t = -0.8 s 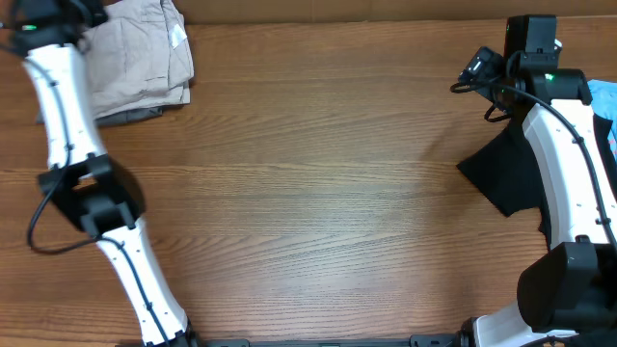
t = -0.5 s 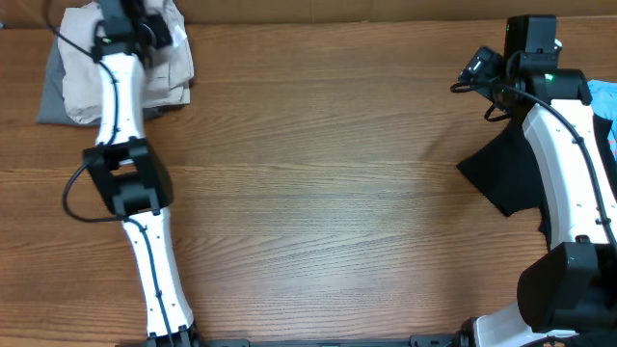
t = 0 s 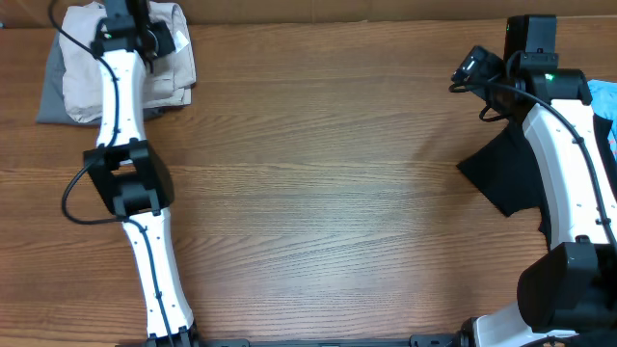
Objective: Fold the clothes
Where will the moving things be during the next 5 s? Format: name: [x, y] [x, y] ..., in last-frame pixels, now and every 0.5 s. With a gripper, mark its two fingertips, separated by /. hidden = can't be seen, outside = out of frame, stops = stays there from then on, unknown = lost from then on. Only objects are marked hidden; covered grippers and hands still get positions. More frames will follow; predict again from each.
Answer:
robot's left gripper: [149, 39]/[160, 35] outside [90, 26]/[140, 7] [90, 26]/[140, 7] [90, 26]/[140, 7] [90, 26]/[140, 7] [90, 26]/[140, 7] [90, 26]/[140, 7] [90, 26]/[140, 7] [91, 26]/[141, 7] [130, 108]/[181, 93]
robot's right gripper: [463, 71]/[505, 98] [478, 88]/[525, 119] [459, 172]/[508, 202] [453, 178]/[501, 209] [437, 140]/[483, 149] [436, 186]/[482, 180] [436, 195]/[483, 191] stops

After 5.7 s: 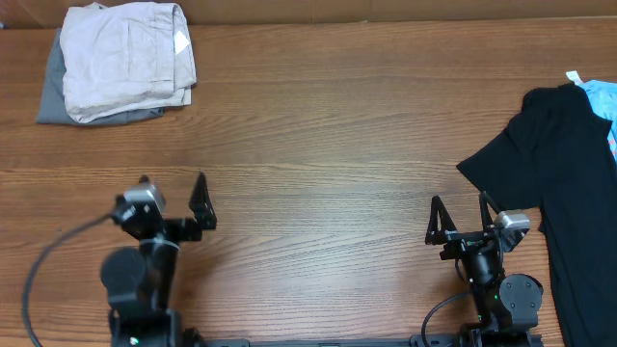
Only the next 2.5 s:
robot's left gripper: [150, 180]/[203, 178] [159, 204]/[209, 203] stops

